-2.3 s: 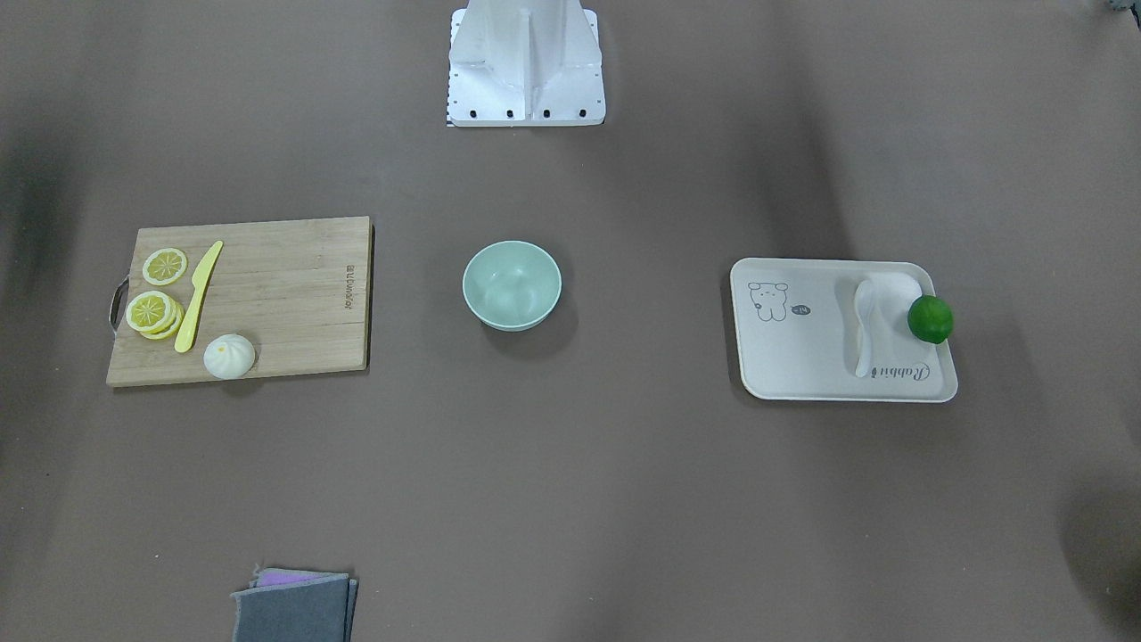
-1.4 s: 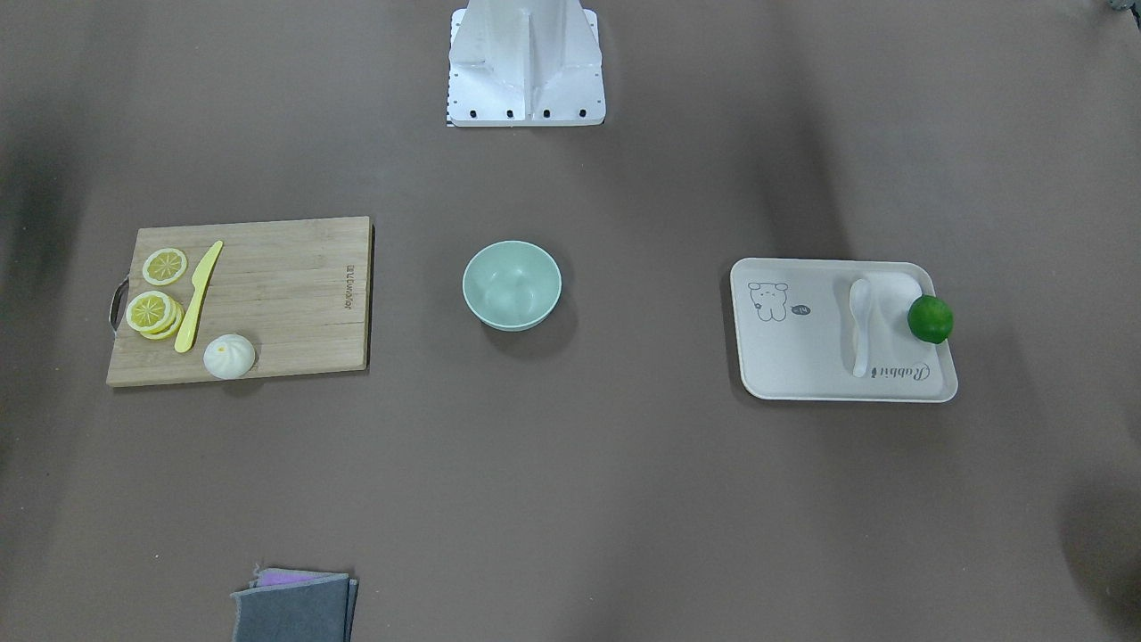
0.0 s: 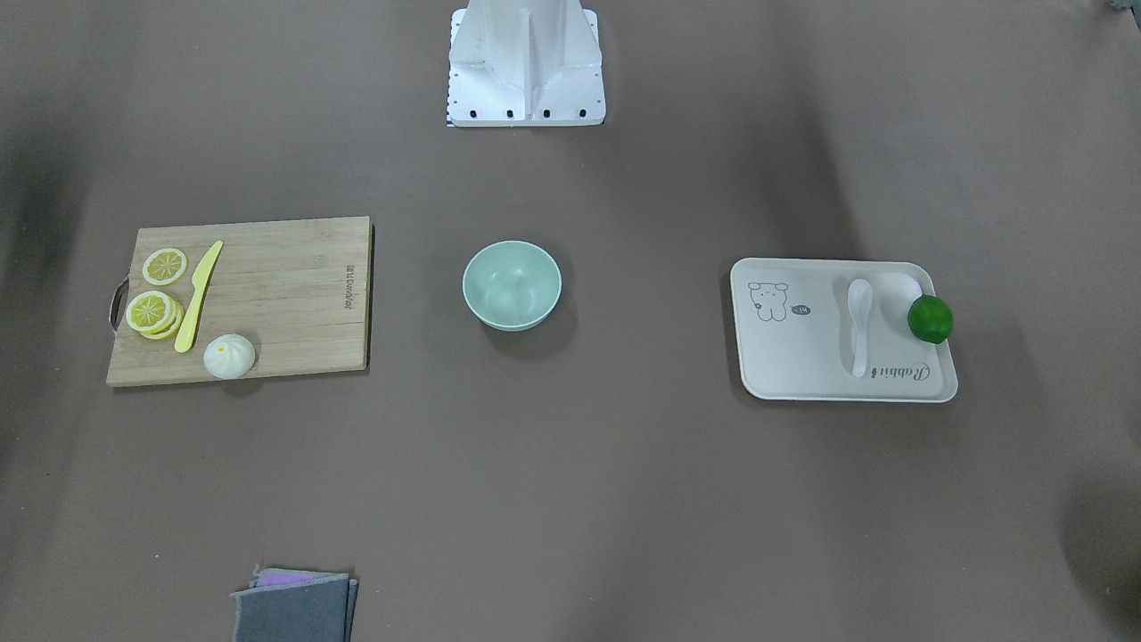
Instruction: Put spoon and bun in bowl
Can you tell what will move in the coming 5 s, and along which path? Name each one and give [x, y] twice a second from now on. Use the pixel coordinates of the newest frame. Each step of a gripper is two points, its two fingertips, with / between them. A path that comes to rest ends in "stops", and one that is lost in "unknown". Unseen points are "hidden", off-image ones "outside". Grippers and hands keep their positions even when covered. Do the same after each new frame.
white spoon: [861, 323] [861, 323] [861, 323] [861, 323] [861, 323] [861, 323] [861, 323] [861, 323] [846, 324] [761, 317] [661, 307]
robot's left gripper: outside outside outside outside/[1114, 197] [1072, 266]/[1012, 260] [952, 337]/[892, 329] [897, 343]/[845, 335] [875, 340]/[832, 332] [846, 338]/[836, 336] [771, 344]/[760, 342] [633, 320]/[622, 319]
robot's right gripper: outside outside outside outside [53, 311]/outside [137, 315]/[66, 348] [192, 318]/[125, 349] [214, 317]/[149, 348] [222, 317]/[157, 349] [244, 324]/[181, 353] [250, 336]/[201, 357]

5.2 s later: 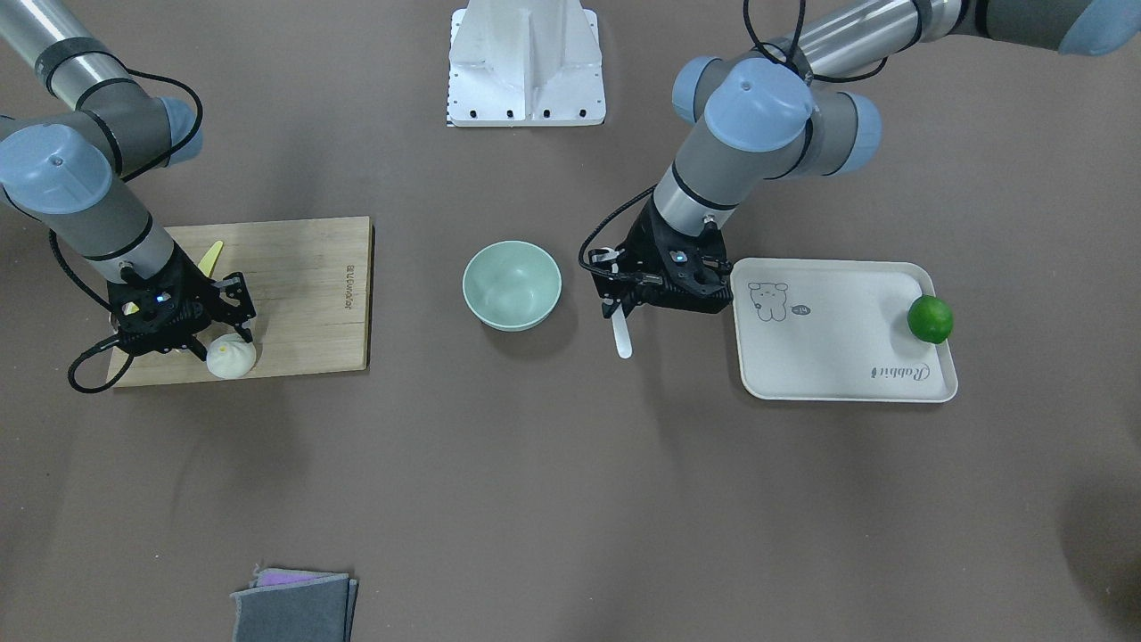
white spoon: [615, 303] [538, 286] [521, 300] stops
white round bun: [230, 357] [255, 346] [349, 326] [440, 304] [522, 282] stops
robot's left gripper: [601, 312]/[590, 311] [536, 298]/[525, 296] [535, 288]/[517, 286] [709, 294]/[646, 280] [788, 302]/[725, 287] [818, 307]/[756, 293] [996, 295]/[931, 274] outside/[1105, 220] outside outside outside
robot's right gripper: [248, 338]/[210, 354] [257, 332]/[242, 339] [351, 314]/[340, 319] [487, 269]/[480, 272] [530, 248]/[506, 256] [493, 261]/[430, 277] [297, 289]/[227, 309] [33, 274]/outside outside stops

